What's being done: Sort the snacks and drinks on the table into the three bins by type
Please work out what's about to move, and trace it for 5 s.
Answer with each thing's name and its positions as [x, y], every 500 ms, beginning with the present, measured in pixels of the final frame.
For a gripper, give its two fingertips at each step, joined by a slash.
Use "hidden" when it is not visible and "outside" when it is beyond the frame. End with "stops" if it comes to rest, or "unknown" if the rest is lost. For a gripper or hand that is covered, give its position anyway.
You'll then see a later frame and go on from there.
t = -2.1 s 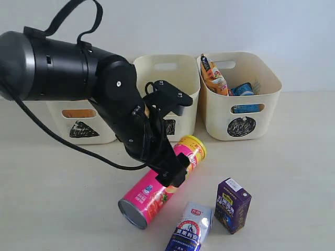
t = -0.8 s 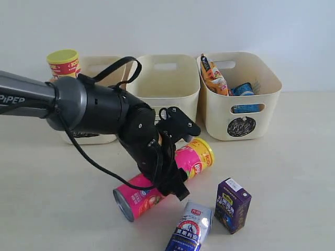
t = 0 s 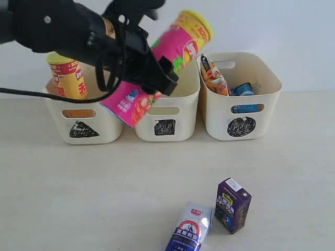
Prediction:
pink chips can: [157, 68] [108, 18] [103, 29] [107, 36] [104, 73] [99, 106] [99, 106] [99, 106] hidden hidden hidden
robot's left gripper: [146, 60]/[172, 80] [97, 6]/[127, 19] [89, 27]/[117, 35] [93, 35]/[120, 43] [93, 38]/[124, 50] [102, 35]/[105, 36] [122, 55]/[124, 56] [164, 119]/[165, 121] [182, 169]/[191, 179] [170, 196]/[213, 243] [168, 218]/outside

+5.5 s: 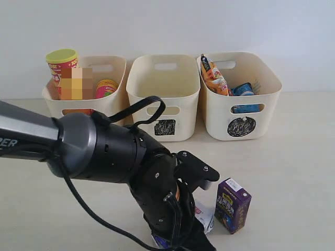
blue and white milk carton: [184, 227] [180, 203] [183, 118] [171, 65] [173, 68] [169, 101] [165, 117] hidden hidden hidden [165, 117]
robot's left gripper: [174, 231]/[192, 249] [170, 208]/[188, 226] [169, 111]/[189, 123] [165, 68]/[183, 75] [166, 65]/[183, 71] [159, 67]/[186, 78] [150, 71]/[175, 82] [150, 72]/[151, 73] [180, 118]/[180, 120] [237, 150]/[217, 183] [272, 199]/[246, 241]

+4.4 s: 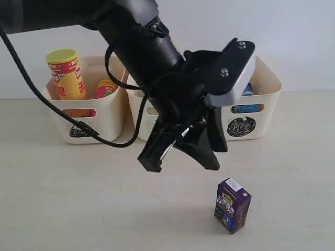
purple juice box: [233, 205] [233, 205] [233, 205] [233, 205] [233, 205] [231, 201] [209, 88] [183, 69] [167, 63] [161, 103] [159, 110]
robot's left gripper: [224, 152]/[215, 168] [268, 190]/[241, 233] [261, 206]/[238, 245] [256, 195]/[235, 231] [246, 193]/[228, 225] [240, 201]/[233, 216] [213, 87]/[212, 103] [175, 40]/[180, 54] [169, 58]/[174, 70] [164, 51]/[179, 79] [161, 72]/[162, 75]

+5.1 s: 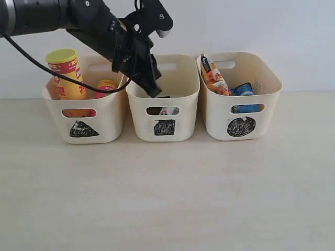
robot's left gripper: [157, 75]/[158, 77] [110, 74]/[111, 75] [86, 90]/[88, 91] [45, 108]/[48, 109] outside outside outside outside outside stops

